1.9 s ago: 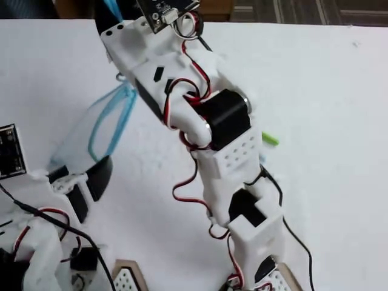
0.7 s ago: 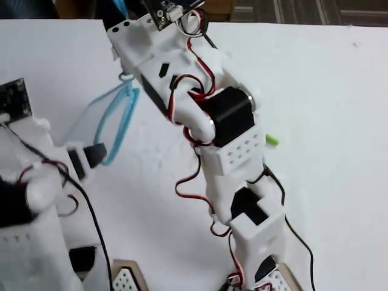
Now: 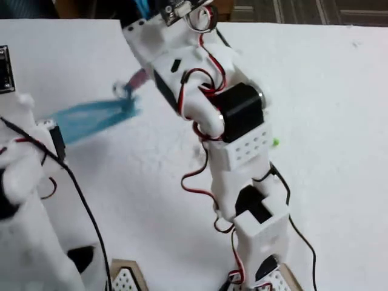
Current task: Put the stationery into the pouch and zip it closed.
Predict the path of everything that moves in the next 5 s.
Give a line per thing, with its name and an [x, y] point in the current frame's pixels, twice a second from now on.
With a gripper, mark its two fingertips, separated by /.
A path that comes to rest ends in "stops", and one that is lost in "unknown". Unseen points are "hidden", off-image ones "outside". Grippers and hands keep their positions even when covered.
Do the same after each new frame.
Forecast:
translucent pouch with blue zipper: [91, 121] [99, 116] [101, 109] [91, 101] [90, 99] [93, 99] [93, 99] [93, 99] [96, 105] [105, 110] [111, 113]
cream white pen: hidden hidden [241, 170] [241, 170] [240, 170] [241, 172] [239, 163] [241, 139] [205, 64] [144, 50] [109, 55]
left gripper: [53, 133]/[59, 133] [59, 122]/[65, 122] [58, 114]/[65, 113] [47, 113]/[53, 112] [46, 112]/[52, 111] [50, 112]/[56, 111] [50, 112]/[56, 111] [50, 112]/[56, 111] [54, 115]/[60, 113] [66, 114]/[72, 114] [74, 114]/[80, 113]
right gripper: [121, 0]/[137, 0] [164, 56]/[193, 51] [204, 119]/[234, 107] [229, 171]/[244, 151] [234, 175]/[242, 161] [238, 174]/[241, 166] [241, 170]/[247, 162] [235, 144]/[248, 143] [193, 65]/[210, 66] [134, 52]/[151, 48] [101, 56]/[117, 50]

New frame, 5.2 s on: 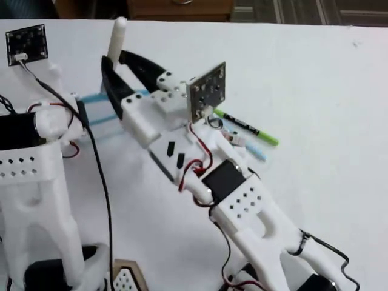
cream white pen: [113, 56] [118, 58] [103, 80] hidden hidden hidden hidden hidden hidden hidden hidden
green and white glue stick: hidden hidden [221, 151] hidden hidden hidden hidden [227, 143] [220, 120] [162, 87] [156, 87]
pink correction tape: [229, 138] [229, 138] [229, 138] hidden hidden hidden hidden hidden hidden [227, 181] [227, 181]
light blue pen: [238, 136] [238, 136] [238, 136] hidden hidden hidden hidden hidden hidden [272, 85] [272, 85]
green and black marker: [245, 126] [245, 126] [245, 126] [245, 126] [245, 126] [245, 126] [245, 126] [245, 126] hidden [252, 113] [252, 113]
right gripper: [105, 56]/[121, 52] [109, 56]/[126, 50] [95, 84]/[109, 76] [142, 60]/[175, 63] [173, 86]/[203, 85] [201, 125]/[222, 116] [218, 147]/[235, 134] [214, 147]/[235, 135] [217, 118]/[232, 110] [200, 85]/[227, 82] [195, 85]/[223, 80]

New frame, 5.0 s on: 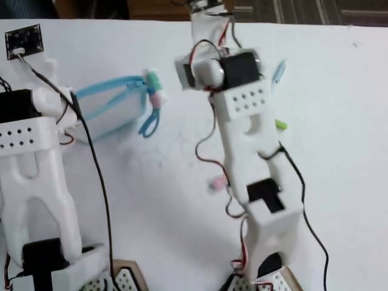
translucent pouch with blue zipper: [109, 110] [101, 109] [99, 108] [99, 108] [99, 108] [99, 108] [99, 108] [98, 108] [96, 107] stops
green and white glue stick: [156, 87] [155, 87] [154, 87] [156, 87] [156, 87] hidden [143, 88] [143, 88] [142, 88] [143, 88] hidden
left gripper: [69, 109]/[75, 107] [61, 111]/[67, 110] [60, 112]/[66, 110] [60, 112]/[66, 110] [60, 112]/[66, 110] [60, 112]/[66, 110] [60, 112]/[66, 110] [59, 111]/[66, 110] stops
right gripper: [195, 85]/[223, 80] [173, 100]/[196, 92] [156, 108]/[178, 98] [176, 118]/[195, 108] [170, 109]/[189, 98] [150, 115]/[171, 104] [162, 120]/[182, 109] [159, 115]/[180, 104] [149, 116]/[171, 106] [154, 116]/[175, 107] [145, 109]/[168, 101]

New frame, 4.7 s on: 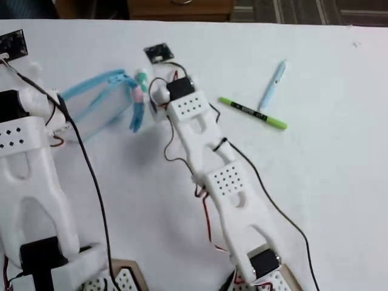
green and white glue stick: [143, 88] hidden hidden [148, 84] [148, 83] [147, 87] [147, 90] hidden hidden [192, 147] [186, 127]
right gripper: [159, 116]/[179, 108] [136, 104]/[160, 97] [142, 110]/[165, 103] [148, 114]/[171, 107] [147, 111]/[170, 104] [141, 109]/[162, 103] [153, 121]/[168, 114] [176, 145]/[189, 139] [188, 155]/[202, 149] [185, 139]/[199, 135] [180, 120]/[193, 117]

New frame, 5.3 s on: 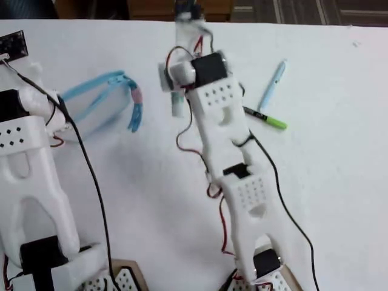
green and white glue stick: [178, 98] [115, 50] [104, 51] [140, 45] [188, 38] hidden hidden [201, 169] [201, 168] [194, 156] [140, 114]
right gripper: [171, 91]/[185, 89] [98, 46]/[120, 42] [86, 50]/[108, 46] [122, 46]/[144, 42] [170, 39]/[193, 35] [184, 130]/[199, 126] [187, 152]/[200, 148] [190, 160]/[205, 154] [190, 160]/[206, 154] [184, 146]/[200, 142] [128, 97]/[150, 92]

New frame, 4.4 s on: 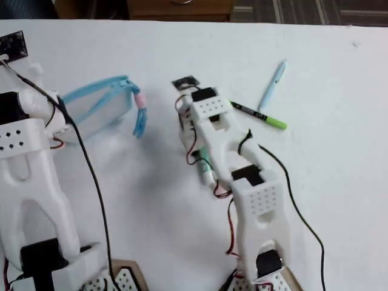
green and white glue stick: [205, 165] [151, 122] [96, 80] [92, 82] hidden hidden hidden hidden hidden hidden hidden
pink correction tape: hidden hidden hidden [227, 181] hidden [227, 181] [227, 181] [227, 181] [229, 182] [179, 144] [130, 105]
right gripper: [195, 156]/[210, 152] [139, 107]/[160, 102] [83, 58]/[109, 52] [78, 73]/[99, 63] [102, 66]/[136, 68] [200, 110]/[232, 111] [233, 162]/[257, 165] [227, 170]/[247, 179] [229, 170]/[244, 178] [175, 134]/[190, 137] [121, 99]/[137, 95]

